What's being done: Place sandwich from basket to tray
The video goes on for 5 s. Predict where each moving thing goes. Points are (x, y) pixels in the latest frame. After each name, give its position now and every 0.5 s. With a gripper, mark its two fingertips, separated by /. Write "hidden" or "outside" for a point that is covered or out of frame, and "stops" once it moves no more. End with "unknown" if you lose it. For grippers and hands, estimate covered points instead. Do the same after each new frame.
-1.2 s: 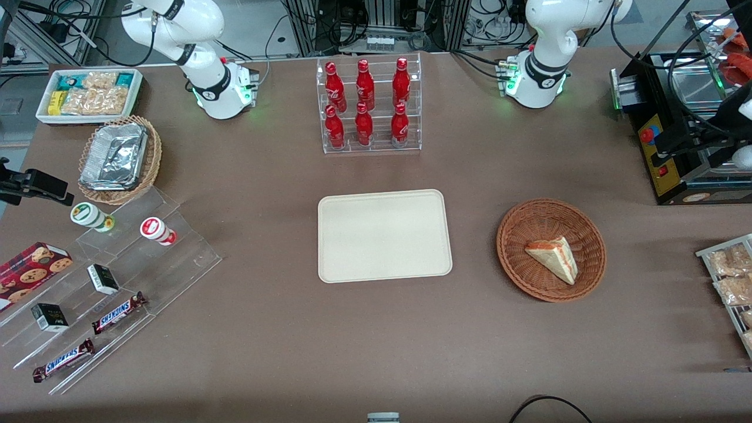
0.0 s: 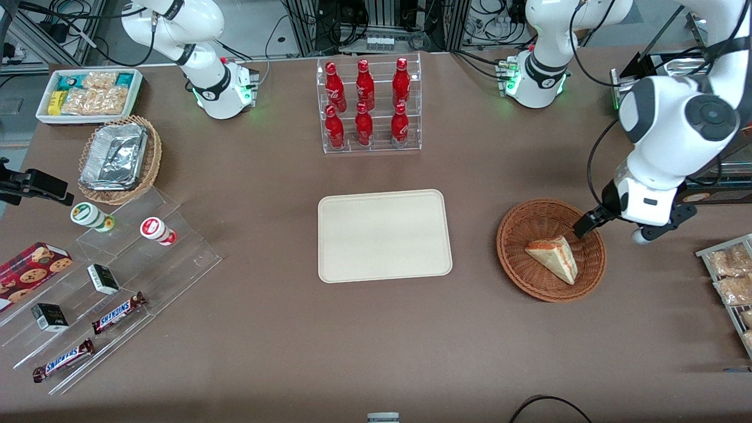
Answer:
triangular sandwich: (556, 257) (556, 257) (556, 259) (560, 257) (528, 238) (443, 224) (390, 222) (382, 225) stops
gripper: (579, 234)/(609, 217) (554, 253)/(575, 233) (543, 257)/(559, 240) (552, 254)/(558, 248) (544, 222)/(549, 219) (426, 194)/(432, 193) (379, 200)/(384, 200) (377, 206)/(382, 206) (369, 209)/(388, 208) (378, 196)/(413, 188) (466, 172)/(510, 161)

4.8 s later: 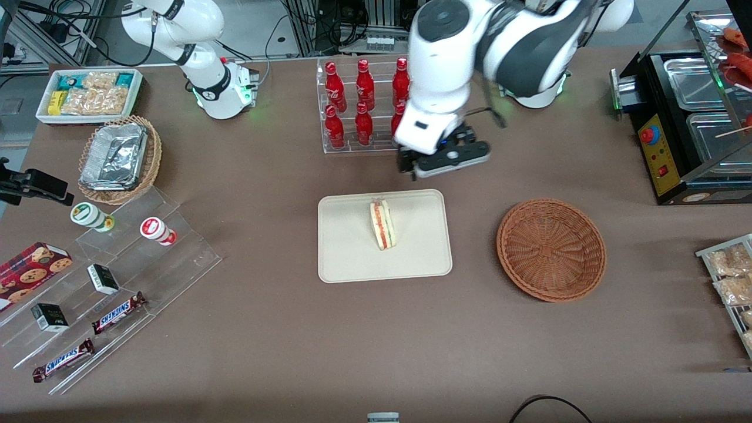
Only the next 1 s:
gripper: (416, 179)/(456, 168) (526, 168)/(573, 159) (631, 146)/(682, 145)

